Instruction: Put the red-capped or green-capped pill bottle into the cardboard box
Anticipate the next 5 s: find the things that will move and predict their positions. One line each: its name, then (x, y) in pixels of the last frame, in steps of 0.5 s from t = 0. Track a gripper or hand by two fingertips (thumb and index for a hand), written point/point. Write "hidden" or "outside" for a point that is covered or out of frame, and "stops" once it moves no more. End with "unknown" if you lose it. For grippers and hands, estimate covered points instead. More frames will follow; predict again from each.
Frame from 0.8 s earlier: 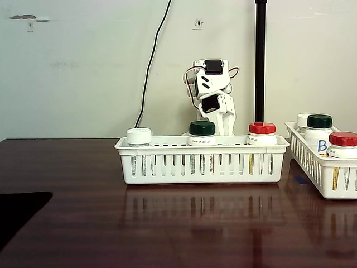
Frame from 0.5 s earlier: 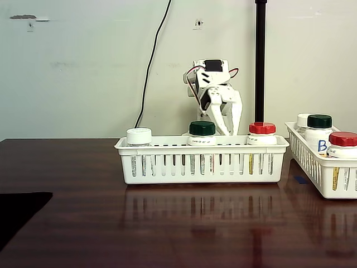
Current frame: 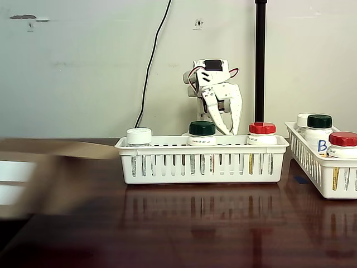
cardboard box labelled JOHN: (35, 179) (194, 187) (200, 186) stops
green-capped pill bottle: (202, 150) (202, 150) (202, 150) (202, 150) (202, 150) (203, 137) (202, 122) (186, 166) stops
red-capped pill bottle: (343, 163) (343, 163) (343, 163) (343, 163) (343, 163) (343, 163) (343, 163) (343, 163) (340, 162) (307, 128) (265, 109)
white robot gripper: (230, 135)/(235, 136) (230, 135)/(235, 136) (234, 103)/(243, 103) (249, 90)/(271, 87) (283, 104)/(315, 99) (319, 123)/(347, 117) (338, 136)/(356, 128) (330, 147)/(356, 139) (335, 155)/(356, 146) (305, 122)/(331, 116) (258, 104)/(291, 100)
human hand: outside (158, 163)/(141, 182) outside outside outside (184, 105)/(196, 93) (200, 111)/(216, 99) (180, 145)/(209, 125) (32, 109)/(79, 103) outside outside

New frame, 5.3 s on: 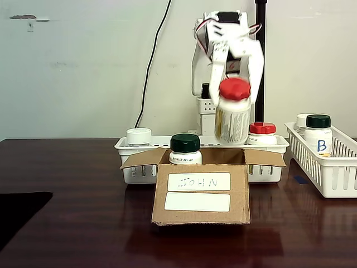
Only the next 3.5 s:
red-capped pill bottle: (233, 112) (226, 141) (226, 160) (225, 171) stops
white robot gripper: (215, 106)/(253, 103) (208, 136)/(246, 134) (201, 131)/(243, 131) (202, 126)/(239, 126) (213, 118)/(233, 118) (222, 117)/(228, 117) (221, 140)/(230, 140) (221, 145)/(230, 145)

